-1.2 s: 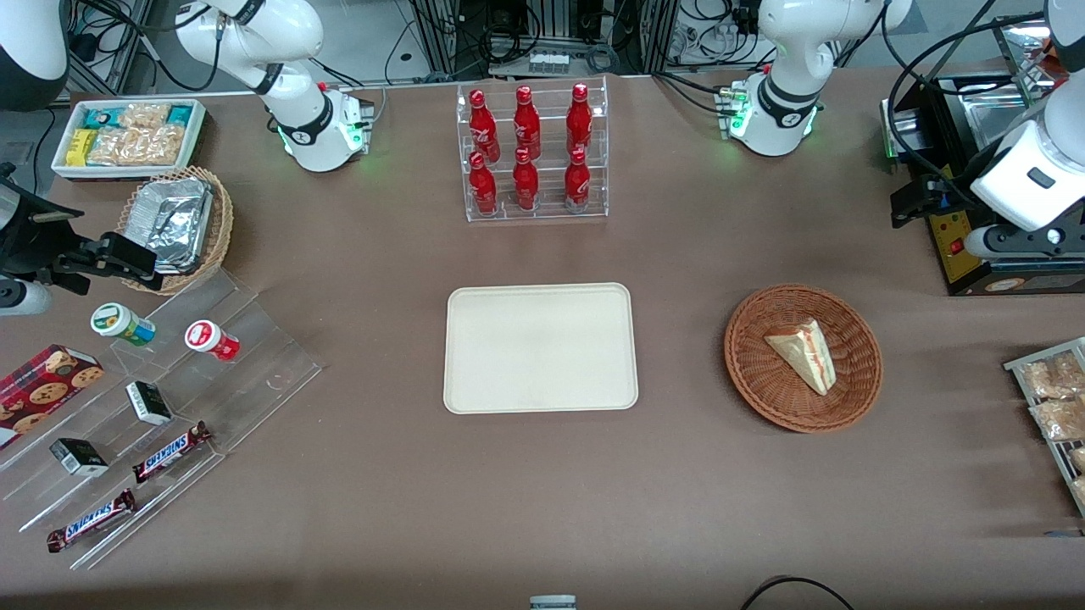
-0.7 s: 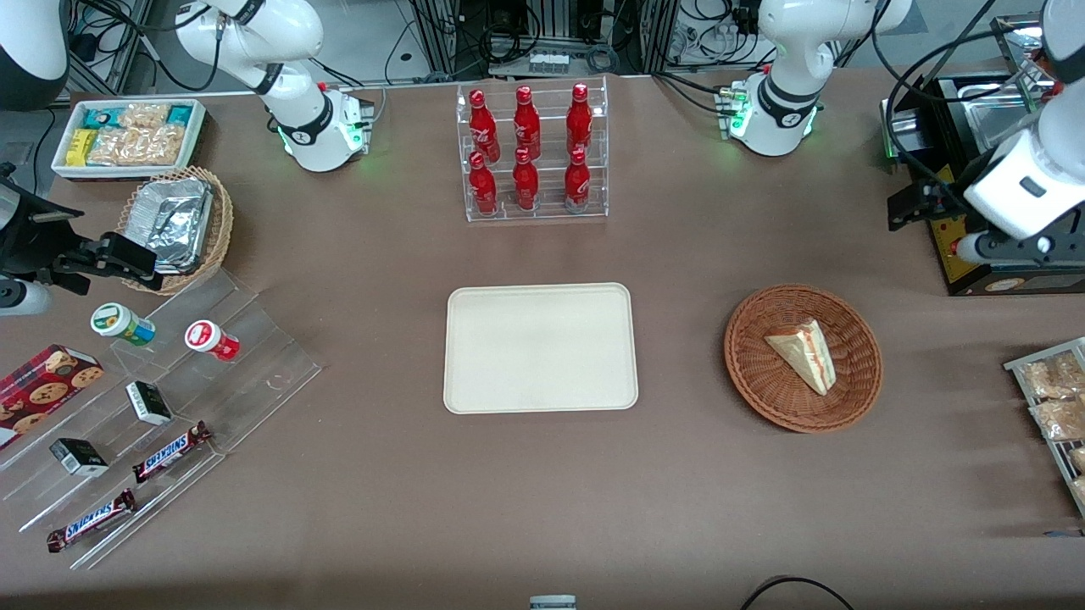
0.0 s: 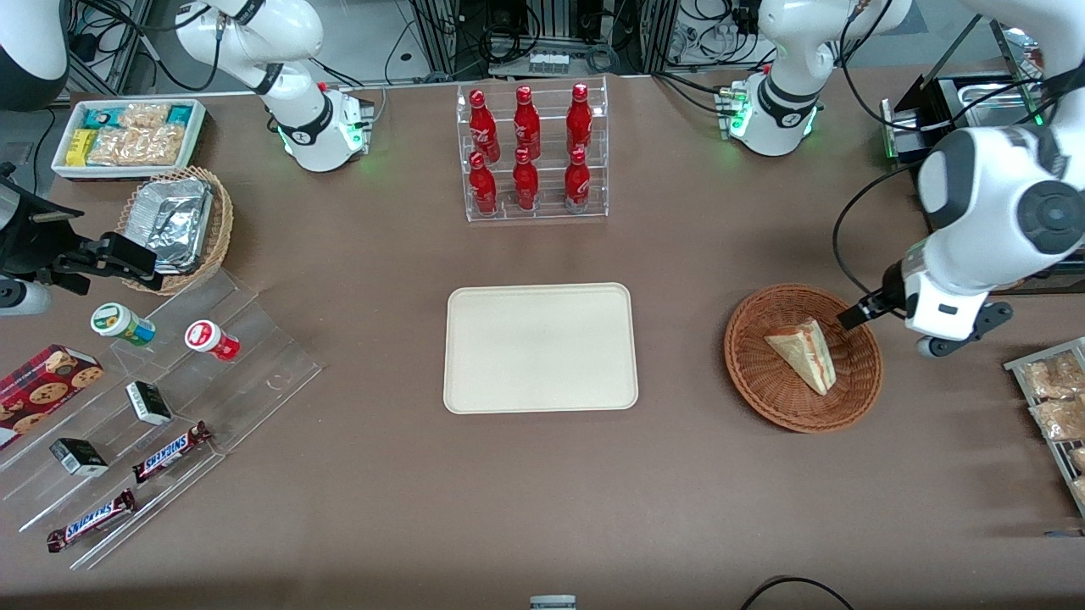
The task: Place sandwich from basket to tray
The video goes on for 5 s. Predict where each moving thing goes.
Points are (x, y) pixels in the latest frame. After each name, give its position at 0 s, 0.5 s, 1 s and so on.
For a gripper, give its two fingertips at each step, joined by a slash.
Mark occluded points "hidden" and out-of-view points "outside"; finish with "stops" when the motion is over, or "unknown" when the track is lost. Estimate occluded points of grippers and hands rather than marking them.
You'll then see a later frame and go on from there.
triangular sandwich: (805, 352) (805, 352) (805, 352) (804, 348) (798, 329) (702, 320) (592, 316) (560, 341) (543, 354) stops
gripper: (845, 320)/(890, 295) (818, 336)/(852, 308) (795, 345)/(828, 318) (796, 346)/(811, 333) (801, 315)/(808, 311) (698, 271)/(707, 270) (585, 275)/(593, 275) (543, 310)/(550, 309) (531, 327)/(542, 326) (520, 322)/(564, 313) (605, 295)/(659, 275)

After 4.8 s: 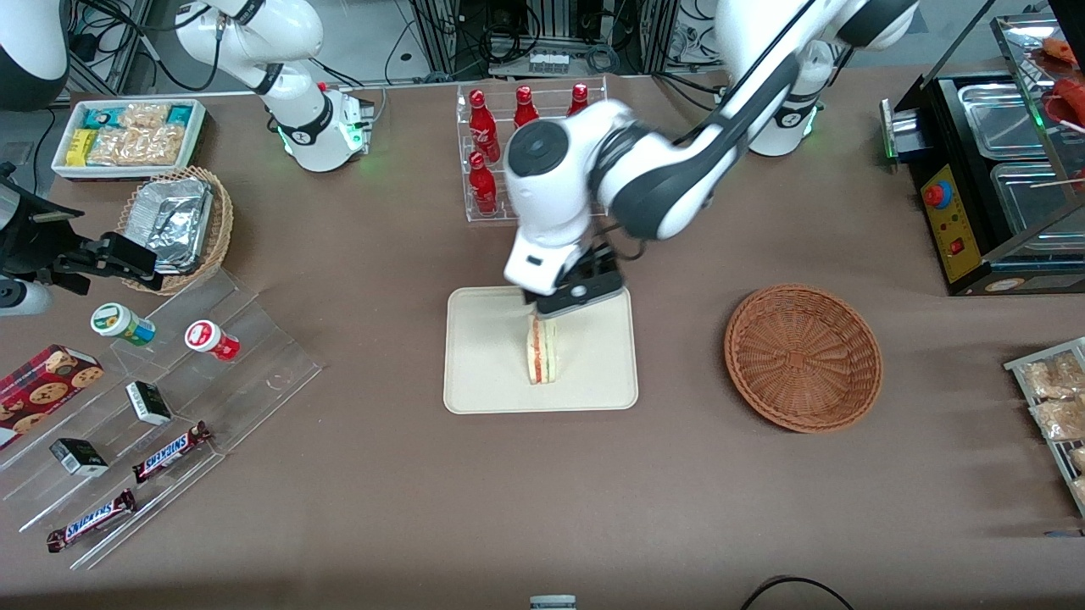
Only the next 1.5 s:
gripper: (548, 306)/(598, 288) (683, 288)/(743, 269) (811, 282)/(878, 269) (905, 272)/(973, 265)

